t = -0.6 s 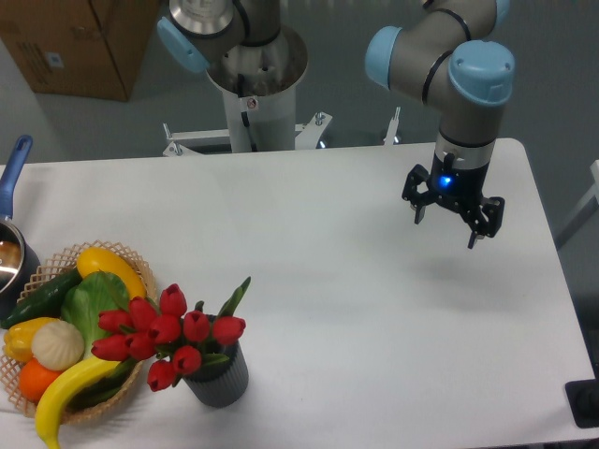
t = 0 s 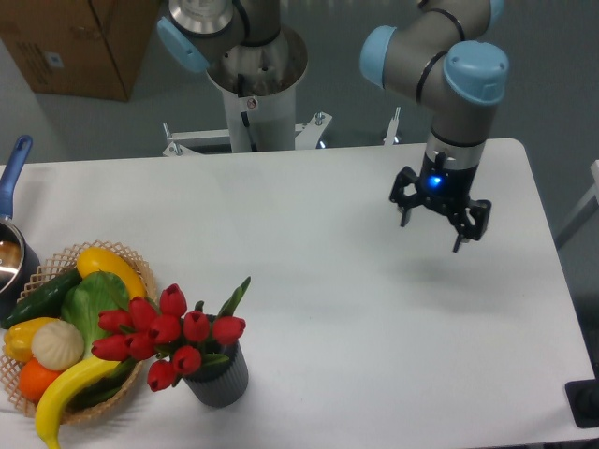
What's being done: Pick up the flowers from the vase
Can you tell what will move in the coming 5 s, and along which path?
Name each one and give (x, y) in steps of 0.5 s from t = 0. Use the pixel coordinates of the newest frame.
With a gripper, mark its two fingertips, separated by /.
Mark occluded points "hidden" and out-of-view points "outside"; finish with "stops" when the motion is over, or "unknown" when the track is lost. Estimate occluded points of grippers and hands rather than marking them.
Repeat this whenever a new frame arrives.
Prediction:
red tulip bouquet: (176, 338) (176, 338) (176, 338) (175, 341) (172, 348) (169, 352) (161, 341) (142, 308) (171, 281) (317, 252) (398, 291)
gripper: (459, 248)/(410, 225) (376, 260)/(326, 235) (266, 273)/(222, 232) (247, 351)/(208, 301) (221, 379)/(187, 326) (185, 368)/(181, 360) (176, 350)/(175, 348) (149, 316)/(147, 313) (171, 302)/(169, 298) (333, 263)/(329, 261) (412, 288)/(410, 287)

